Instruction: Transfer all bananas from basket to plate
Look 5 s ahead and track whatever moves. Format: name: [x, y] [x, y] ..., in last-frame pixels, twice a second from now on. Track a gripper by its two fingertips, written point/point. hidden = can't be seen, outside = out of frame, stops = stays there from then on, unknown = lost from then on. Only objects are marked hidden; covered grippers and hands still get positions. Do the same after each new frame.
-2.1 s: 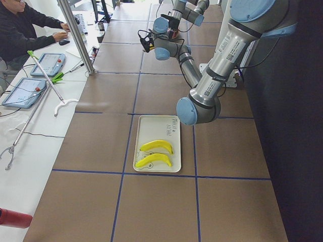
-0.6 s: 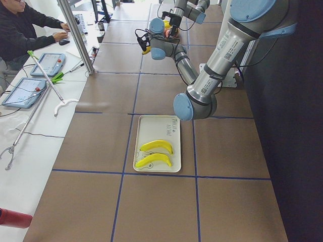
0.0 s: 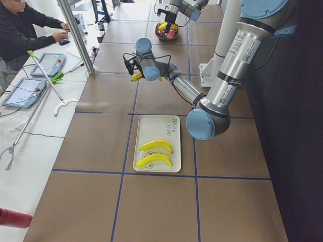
dark yellow banana: [146, 76] [153, 111] [155, 128] [154, 134] [153, 138] stops
robot's left gripper: [144, 77]/[142, 73] [151, 116]/[149, 113] [152, 134]/[150, 131] [151, 132]/[147, 124] [156, 112]/[152, 100] [157, 100]/[152, 88] [157, 98]/[153, 87] [157, 98]/[153, 86] [157, 98]/[153, 86] [157, 97]/[153, 86] [158, 91]/[154, 79]
robot's right gripper: [165, 39]/[164, 39] [159, 34]/[160, 34] [157, 33]/[158, 33] [156, 32]/[157, 30] [159, 29]/[159, 25] [166, 22]/[164, 17] [169, 23]/[167, 18] [172, 26]/[169, 21] [172, 26]/[170, 23] [171, 20]/[170, 18] [164, 20]/[163, 18]

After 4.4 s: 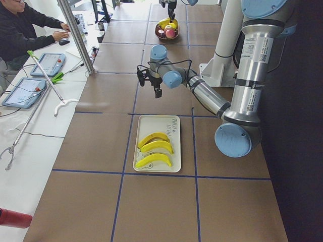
bright yellow banana: [168, 22] [164, 26] [159, 31] [160, 36] [167, 43] [169, 44] [169, 44] [167, 47] [163, 53] [159, 60] [159, 85]
robot's left gripper: [157, 98]/[153, 86] [157, 94]/[154, 83] [159, 78]/[155, 66] [157, 64]/[154, 51] [162, 53]/[159, 40] [162, 53]/[160, 40] [164, 50]/[161, 38] [165, 48]/[164, 41] [164, 47]/[163, 43] [154, 62]/[153, 59] [155, 95]/[154, 91]
robot's right gripper: [172, 22]/[171, 20] [167, 18]/[166, 16] [159, 29]/[159, 29] [164, 40]/[164, 40] [171, 45]/[170, 46] [173, 45]/[172, 46] [173, 45]/[172, 46] [173, 45]/[172, 46] [174, 43]/[172, 44] [174, 39]/[172, 40] [163, 29]/[162, 29]

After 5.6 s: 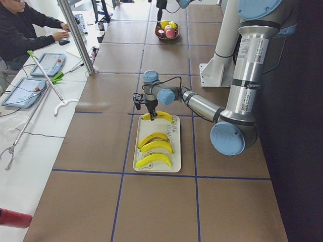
bright yellow banana: [158, 116] [155, 125] stops
robot's left gripper: [153, 120]/[152, 116] [149, 125]/[146, 116] [144, 126]/[144, 114] [138, 142]/[141, 127] [150, 169]/[152, 151] [152, 176]/[154, 157] stops
robot's right gripper: [158, 26]/[159, 24] [157, 24]/[158, 22] [156, 20]/[155, 16] [153, 11]/[151, 7] [153, 6]/[151, 2] [155, 6]/[154, 3] [156, 2]/outside outside outside stops

